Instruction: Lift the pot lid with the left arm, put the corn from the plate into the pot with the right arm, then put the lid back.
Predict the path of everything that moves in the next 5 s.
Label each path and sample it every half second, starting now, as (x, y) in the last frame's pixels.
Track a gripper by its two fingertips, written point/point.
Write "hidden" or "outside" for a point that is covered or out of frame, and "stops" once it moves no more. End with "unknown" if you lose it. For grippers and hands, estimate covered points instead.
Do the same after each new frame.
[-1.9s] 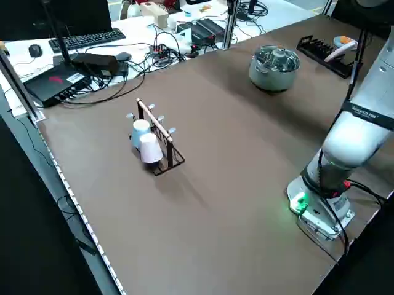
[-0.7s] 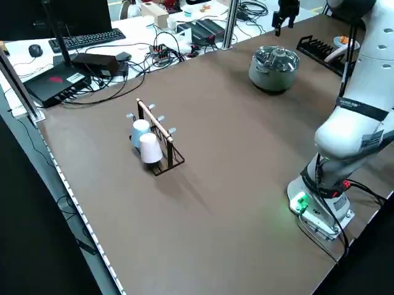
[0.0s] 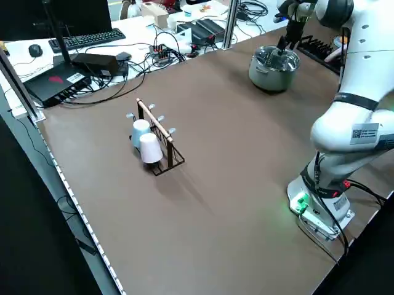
glass pot lid: (277, 58) (277, 58) (276, 58) (276, 56) (276, 54) (266, 41) (250, 45) (234, 52) (231, 56) (229, 58) (227, 61)
orange-yellow corn cob: (346, 41) (346, 41) (346, 41) (346, 40) (345, 39) (348, 26) (339, 23) (326, 23) (310, 34) (294, 45) (280, 57)
left gripper: (280, 54)/(291, 49) (279, 54)/(287, 50) (278, 53)/(283, 51) (277, 51)/(282, 49) (277, 49)/(282, 47) (267, 37)/(272, 35) (251, 39)/(257, 38) (233, 46)/(241, 44) (230, 49)/(238, 47) (228, 52)/(236, 50) (226, 55)/(234, 53)
right gripper: (344, 40)/(353, 34) (344, 41)/(351, 36) (344, 42)/(349, 38) (343, 42)/(348, 38) (343, 41)/(347, 37) (345, 28)/(350, 24) (336, 25)/(341, 21) (324, 25)/(328, 20) (307, 34)/(312, 30) (290, 44)/(294, 41) (274, 55)/(279, 52)

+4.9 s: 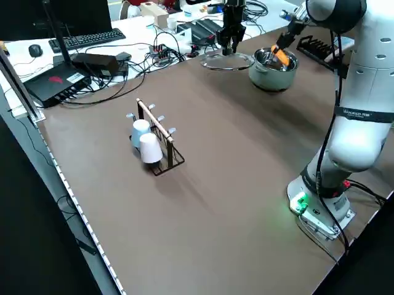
glass pot lid: (227, 61) (228, 61) (231, 56) (242, 53) (255, 51) (269, 49) (275, 53) (277, 56) stops
orange-yellow corn cob: (280, 55) (277, 65) (274, 67) stops
left gripper: (226, 55)/(234, 53) (226, 55)/(234, 53) (229, 50)/(237, 48) (241, 47)/(248, 45) (255, 46)/(261, 45) (270, 46)/(275, 44) (276, 49)/(281, 47) (279, 52)/(283, 50) (279, 53)/(284, 51) (278, 52)/(283, 49) (274, 47)/(280, 42)
right gripper: (275, 53)/(280, 50) (273, 66)/(278, 63) (268, 64)/(278, 65) outside outside outside outside outside outside outside outside

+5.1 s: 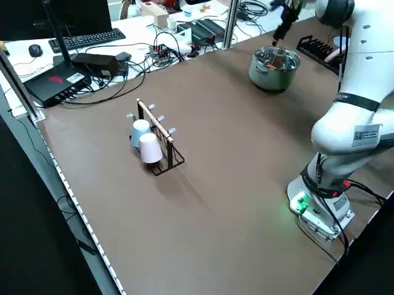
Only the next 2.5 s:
left gripper: (273, 45)/(279, 40) (258, 21)/(274, 20) (247, 15)/(266, 14) (235, 12)/(257, 12) (231, 11)/(252, 9) (228, 10)/(248, 6)

